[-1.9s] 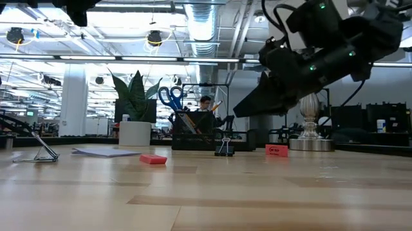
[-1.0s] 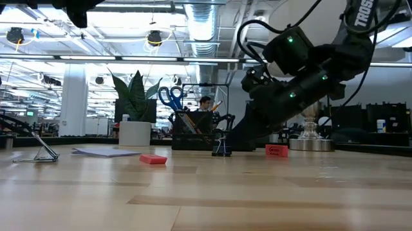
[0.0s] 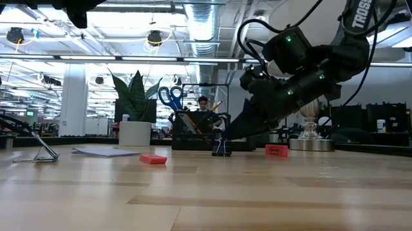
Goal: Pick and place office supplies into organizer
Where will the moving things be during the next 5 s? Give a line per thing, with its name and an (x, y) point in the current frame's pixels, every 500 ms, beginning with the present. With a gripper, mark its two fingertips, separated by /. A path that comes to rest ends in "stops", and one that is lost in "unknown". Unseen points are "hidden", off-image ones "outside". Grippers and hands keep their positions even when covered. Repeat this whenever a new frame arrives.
black binder clip: (221, 148) (221, 148) (221, 148) (222, 148) (224, 149) (225, 149) (225, 148) (202, 124) (200, 113) (197, 102) (198, 101)
robot's right gripper: (222, 136)/(223, 138) (221, 134)/(222, 136) (220, 134)/(222, 136) (214, 128)/(216, 130) (212, 143)/(214, 145) (211, 145)/(212, 146) (211, 143)/(211, 143) (191, 119)/(191, 119) (189, 106)/(189, 106) (185, 98)/(185, 98) (187, 97)/(187, 97)

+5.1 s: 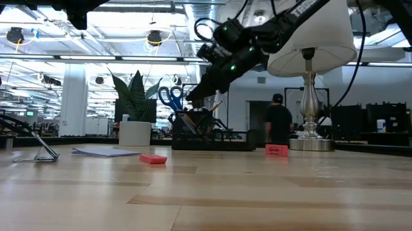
black binder clip: (198, 101) (190, 123) (185, 139) (184, 140) stops
robot's left gripper: outside outside outside outside (124, 5)/outside (109, 84)/(98, 82) (71, 105)/(49, 105) (57, 106)/(30, 105) (56, 122)/(25, 126) (52, 134)/(22, 138) (56, 140)/(26, 145)
robot's right gripper: (186, 99)/(186, 99) (179, 114)/(179, 114) (182, 117)/(182, 116) (180, 87)/(181, 88) (239, 115)/(239, 113) (286, 88)/(286, 85) (288, 81)/(289, 77) stops

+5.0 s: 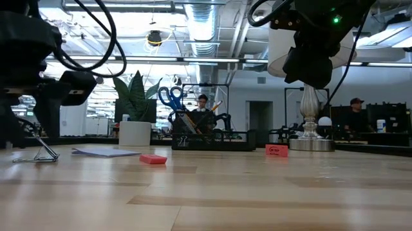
large silver-handled binder clip: (41, 151) (45, 151) (71, 138) (130, 107) (171, 93) (188, 109) (193, 124) (195, 130) (199, 138) stops
robot's left gripper: (56, 140)/(26, 145) (54, 150)/(33, 154) (62, 142)/(62, 142) (130, 104)/(130, 104) (182, 85)/(182, 85) (194, 102)/(194, 102) (199, 119)/(199, 119) (197, 120)/(197, 121) (199, 118)/(198, 122) (203, 106)/(203, 109) (202, 73)/(201, 72)
robot's right gripper: (287, 81)/(289, 78) (287, 81)/(289, 78) (287, 81)/(288, 78) (291, 80)/(292, 76) (290, 77)/(291, 73) (287, 76)/(288, 72) (286, 77)/(287, 73) (286, 77)/(287, 73) (287, 79)/(289, 75) (297, 93)/(301, 91) (303, 107)/(307, 106)

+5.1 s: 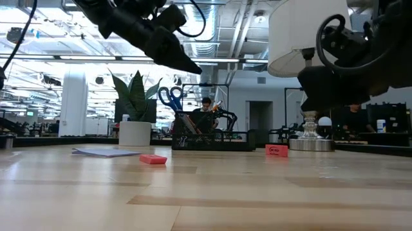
pink eraser with black print: (276, 151) (276, 151) (276, 151) (276, 151) (276, 151) (276, 151) (276, 151) (276, 151) hidden (261, 136) (230, 110)
robot's left gripper: (201, 71)/(201, 71) (185, 76)/(188, 80) (182, 77)/(185, 80) stops
robot's right gripper: (303, 109)/(307, 108) (299, 110)/(312, 107) (296, 117)/(309, 119) (285, 132)/(298, 130) (283, 155)/(298, 153) (278, 162)/(293, 160) (275, 162)/(291, 160) (269, 162)/(283, 159) (276, 161)/(277, 160) (270, 146)/(270, 145) (225, 98)/(226, 98)

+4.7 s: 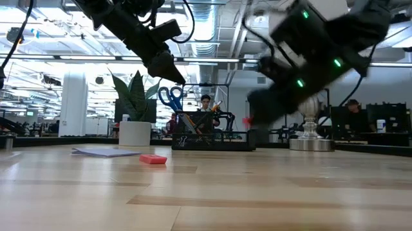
pink eraser with black print: (252, 121) (216, 103) (195, 116) (188, 122) (191, 123) (194, 123) (196, 122) (198, 136) (198, 144) stops
robot's left gripper: (183, 78)/(185, 82) (183, 79)/(184, 82) (183, 79)/(184, 82) (183, 79)/(184, 82) (183, 79)/(184, 82) (182, 79)/(184, 83) (182, 79)/(184, 83) (182, 80)/(184, 83) (182, 80)/(184, 83) (181, 83)/(182, 87) (169, 27)/(151, 18)
robot's right gripper: (252, 125)/(253, 124) (214, 95)/(214, 95) (192, 119)/(192, 119) (192, 122)/(193, 122) (191, 123)/(194, 121) (192, 126)/(195, 123) (196, 127)/(199, 121) (199, 125)/(200, 123) (200, 123)/(201, 121) (218, 93)/(220, 92) (263, 43)/(267, 44)

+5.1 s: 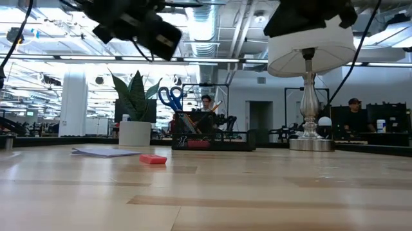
robot's left gripper: (149, 18)/(128, 6) (137, 37)/(118, 18) (134, 58)/(126, 46) (135, 57)/(128, 44) (133, 96)/(119, 95) (147, 112)/(129, 113) (161, 139)/(144, 143) (138, 72)/(121, 67) outside outside outside
robot's right gripper: (265, 36)/(268, 37) (273, 70)/(276, 71) (288, 78)/(290, 78) (302, 71)/(303, 72) (325, 61)/(325, 63) (330, 60)/(330, 61) (323, 64)/(323, 64) (320, 55)/(321, 57) (271, 73)/(273, 76) (185, 107)/(208, 114) (137, 130)/(169, 140)

